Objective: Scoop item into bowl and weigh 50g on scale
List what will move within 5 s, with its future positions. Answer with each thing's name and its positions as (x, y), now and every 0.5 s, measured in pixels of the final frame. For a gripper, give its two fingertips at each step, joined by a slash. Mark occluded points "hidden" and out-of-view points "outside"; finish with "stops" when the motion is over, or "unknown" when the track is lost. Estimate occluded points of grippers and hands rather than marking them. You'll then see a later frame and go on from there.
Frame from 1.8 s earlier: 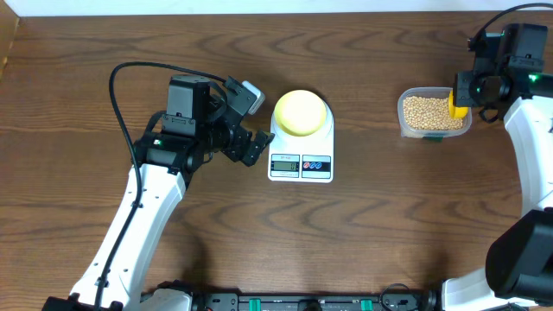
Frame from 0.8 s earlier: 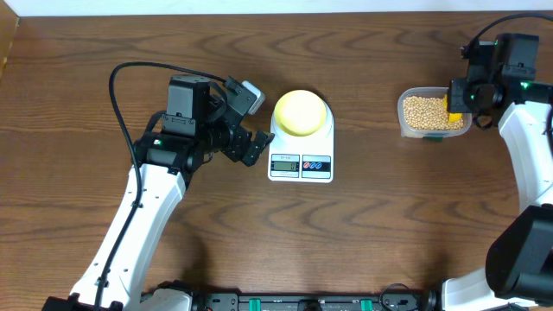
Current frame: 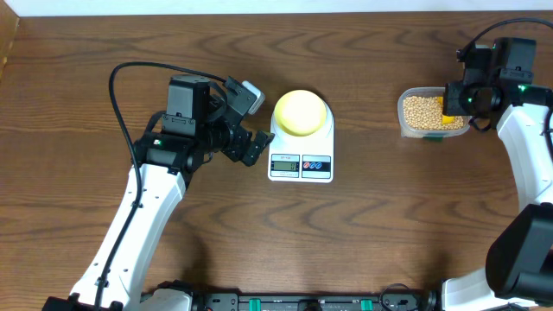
yellow measuring scoop: (448, 108) (445, 108) (442, 109) (444, 109) (445, 109) (448, 109) (454, 109) (459, 108) (464, 107) (463, 104) (462, 99)
robot's right gripper: (450, 96)/(450, 96) (441, 98)/(441, 98) (443, 97)/(443, 97) (452, 97)/(452, 97) (458, 98)/(458, 98) (465, 100)/(465, 100) (480, 100)/(480, 100) (489, 100)/(489, 100) (494, 101)/(494, 101) (498, 99)/(498, 99) (496, 96)/(496, 96)

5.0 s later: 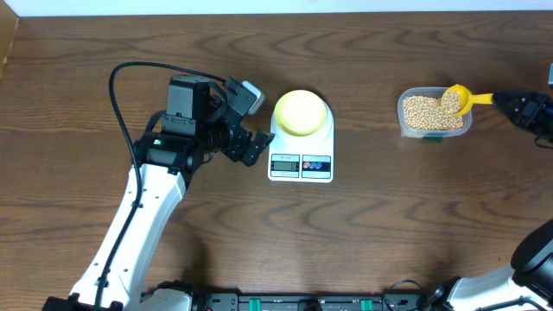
yellow measuring scoop: (462, 99) (455, 92) (412, 87) (370, 83) (333, 79) (324, 83) (320, 85) (322, 86) (323, 86) (320, 88) (317, 89)
robot's right gripper: (496, 96)/(496, 96) (491, 88)/(491, 88) (451, 71)/(451, 71) (398, 63)/(398, 63) (359, 67)/(359, 67) (350, 69)/(350, 69) (345, 75)/(345, 75) (341, 77)/(341, 77) (342, 78)/(342, 78) (340, 81)/(340, 81) (336, 83)/(336, 83)

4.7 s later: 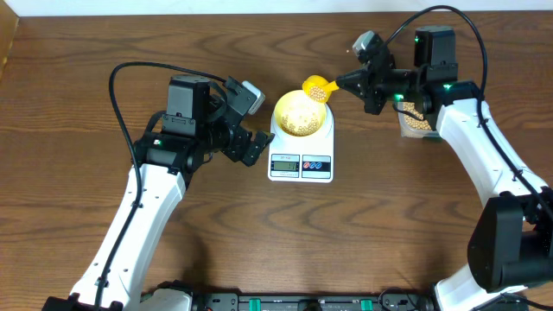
yellow measuring scoop: (319, 88) (316, 89) (313, 90) (313, 87) (322, 64) (332, 40) (364, 39) (402, 45) hidden hidden hidden
robot's right gripper: (338, 82)/(338, 82) (335, 83)/(335, 83) (331, 85)/(331, 85) (331, 85)/(331, 85) (330, 75)/(330, 75) (351, 37)/(351, 37) (396, 27)/(396, 27) (421, 41)/(421, 41) (452, 60)/(452, 60) (458, 83)/(458, 83) (456, 94)/(456, 94)

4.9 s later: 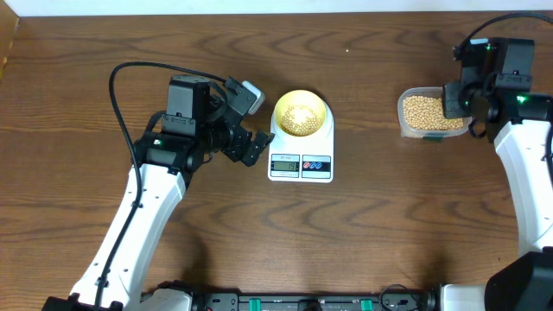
yellow measuring scoop: hidden (447, 114) (441, 113) (435, 112) (435, 112) (440, 112) (448, 110) (456, 108) (455, 101) (451, 92) (434, 83)
robot's right gripper: (456, 93)/(456, 93) (446, 102)/(446, 102) (439, 103)/(439, 103) (438, 100)/(438, 100) (448, 102)/(448, 102) (458, 104)/(458, 104) (478, 103)/(478, 103) (490, 102)/(490, 102) (488, 97)/(488, 97) (491, 89)/(491, 89) (469, 78)/(469, 78)

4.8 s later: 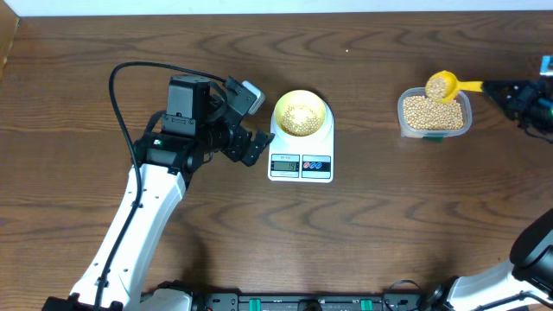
yellow measuring scoop: (448, 86) (412, 79) (376, 71) (340, 79) (321, 82) (314, 83) (311, 82) (312, 80) (313, 78) (313, 75) (313, 71)
robot's right gripper: (483, 83)/(483, 83) (448, 72)/(448, 72) (408, 62)/(408, 62) (370, 67)/(370, 67) (349, 69)/(349, 69) (340, 72)/(340, 72) (334, 74)/(334, 74) stops

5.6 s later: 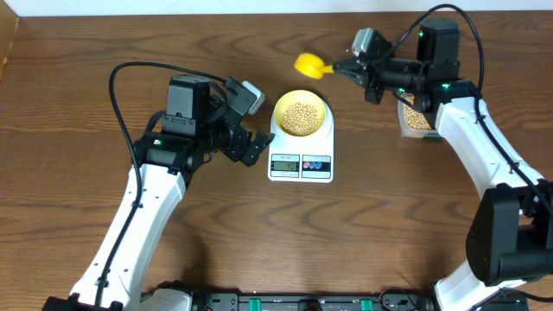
yellow measuring scoop: (313, 67) (347, 45) (375, 28) hidden hidden hidden (449, 110) (439, 111) (428, 112) (429, 111) (431, 106)
robot's right gripper: (335, 66)/(335, 66) (357, 32)/(357, 32) (409, 26)/(409, 26) (462, 56)/(462, 56) (467, 70)/(467, 70) (463, 83)/(463, 83) (453, 93)/(453, 93) (436, 101)/(436, 101) (434, 100)/(434, 100) (443, 99)/(443, 99) (457, 96)/(457, 96)

